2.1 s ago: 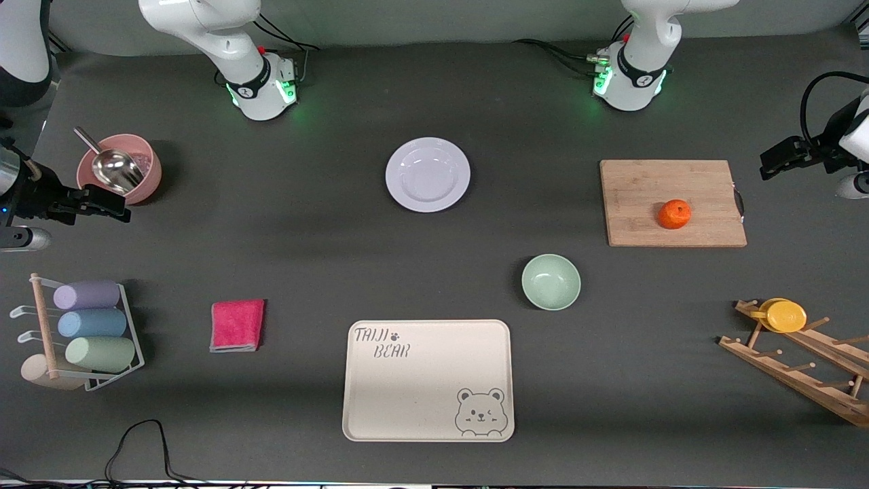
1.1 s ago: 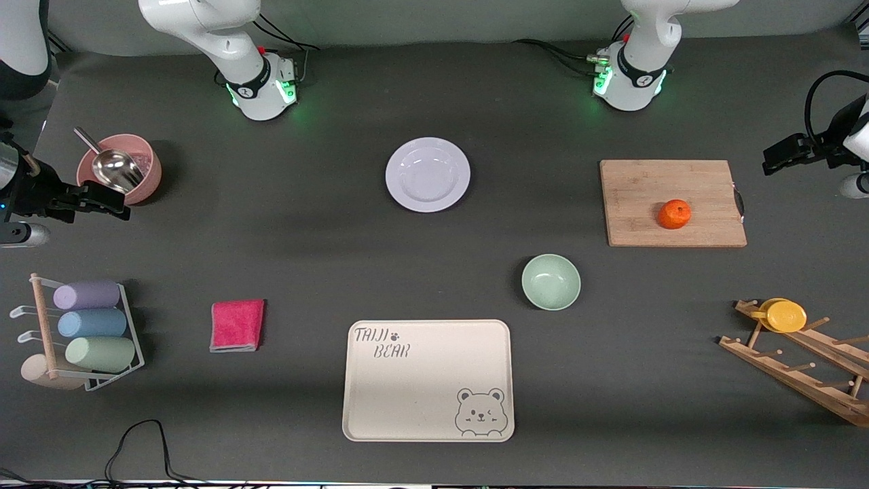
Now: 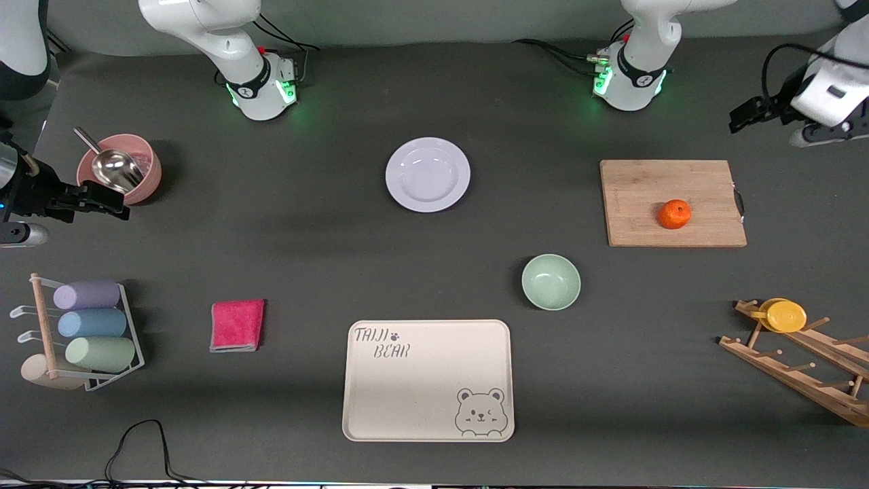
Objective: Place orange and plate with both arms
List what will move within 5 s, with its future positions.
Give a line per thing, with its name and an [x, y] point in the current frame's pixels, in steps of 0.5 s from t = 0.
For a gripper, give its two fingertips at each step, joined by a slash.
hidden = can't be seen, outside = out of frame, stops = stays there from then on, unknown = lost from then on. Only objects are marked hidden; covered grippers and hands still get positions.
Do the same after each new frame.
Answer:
orange: [675, 215] [675, 215] [675, 215] [674, 215] [673, 215] [675, 216] [681, 211] [696, 178] [706, 146] [569, 158] [471, 163]
robot's left gripper: [733, 129]/[781, 121] [689, 176]/[728, 170] [670, 201]/[706, 196] [660, 209]/[695, 204] [657, 211]/[691, 207] [661, 213]/[685, 210] [665, 215]/[690, 212] [710, 166]/[743, 163] [684, 141]/[721, 138] [540, 154]/[573, 149] [450, 159]/[478, 154]

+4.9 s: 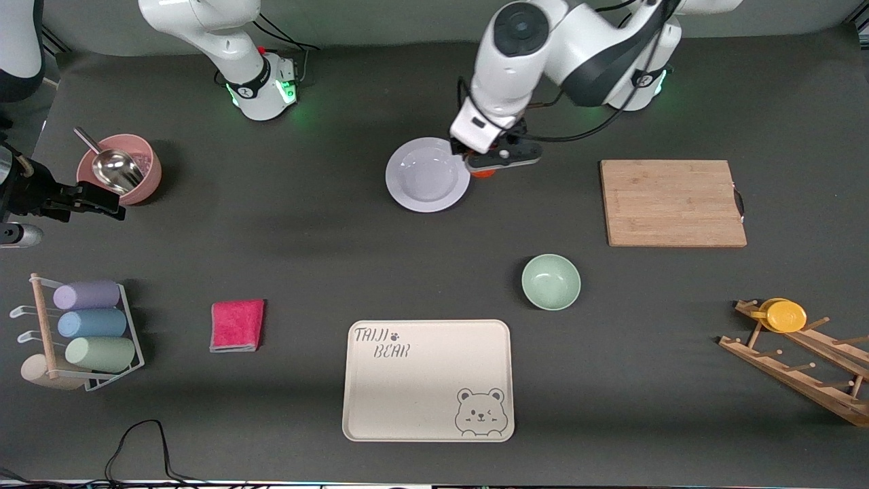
orange: [482, 163] [443, 162] [436, 170] stops
robot's left gripper: [465, 156]/[495, 152] [427, 157]/[452, 153] [419, 165]/[443, 159] [420, 174]/[442, 168] [412, 172]/[444, 163] [420, 189]/[453, 178] [475, 240]/[513, 224] [577, 275]/[624, 262] [703, 251]/[758, 244] [746, 212]/[803, 205] [750, 202]/[806, 193]
robot's right gripper: [71, 217]/[121, 215] [70, 217]/[121, 215] [71, 217]/[121, 215] [73, 217]/[123, 215] [116, 200]/[165, 200] [228, 161]/[275, 164] [277, 158]/[319, 158] [334, 175]/[363, 165] [363, 194]/[379, 179] [366, 195]/[377, 180] [373, 190]/[379, 175]

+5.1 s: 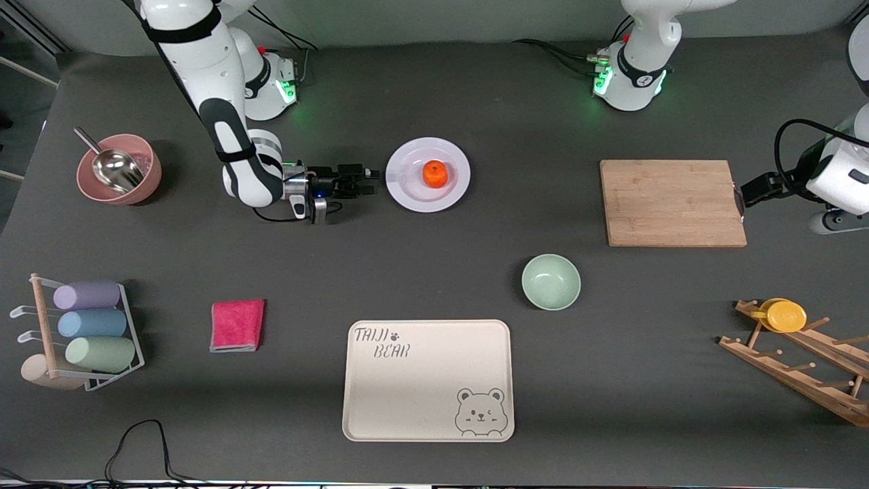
orange: [434, 174] [434, 174] [434, 174] [437, 177] [440, 180] [438, 194] [431, 218] [427, 296] [437, 372] [435, 393] [433, 390]
lavender plate: [428, 174] [428, 174] [428, 174] [429, 175] [431, 176] [428, 189] [422, 213] [417, 288] [428, 362] [426, 384] [424, 381]
robot's right gripper: [374, 188]/[380, 174] [379, 184]/[383, 175] [381, 182]/[383, 177] [390, 179]/[392, 174] [398, 174]/[399, 173] [401, 182]/[401, 182] [388, 207]/[388, 207] [378, 284]/[378, 284] [390, 354]/[390, 354] [390, 373]/[390, 373] [387, 372]/[387, 372]

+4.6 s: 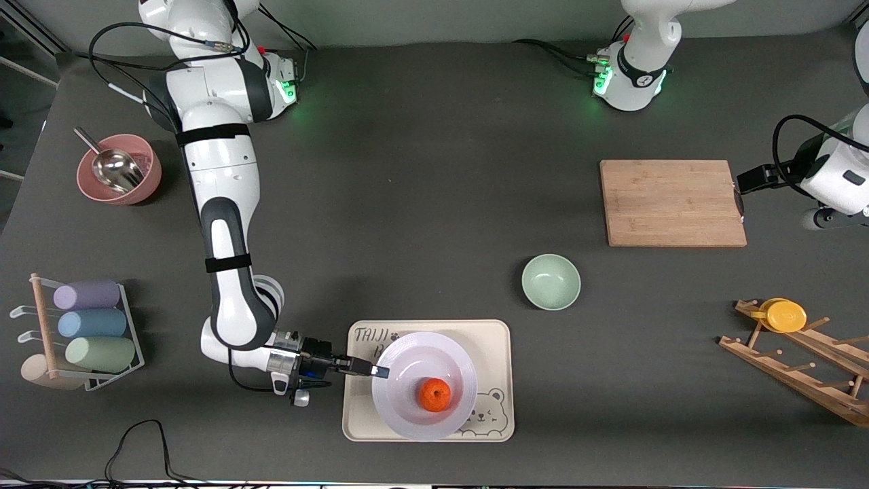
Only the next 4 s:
robot's left gripper: [744, 189]/[800, 180] [744, 189]/[800, 180] [744, 189]/[800, 180] [744, 189]/[800, 180] [749, 189]/[806, 181] [747, 189]/[804, 181] [750, 188]/[807, 180] [757, 172]/[815, 164] [758, 172]/[816, 163]
robot's right gripper: [389, 373]/[389, 373] [387, 371]/[388, 371] [390, 366]/[391, 366] [356, 366]/[372, 363] [295, 361]/[323, 356] [180, 301]/[219, 293] [112, 228]/[159, 223] [80, 217]/[129, 214] [77, 216]/[127, 213]

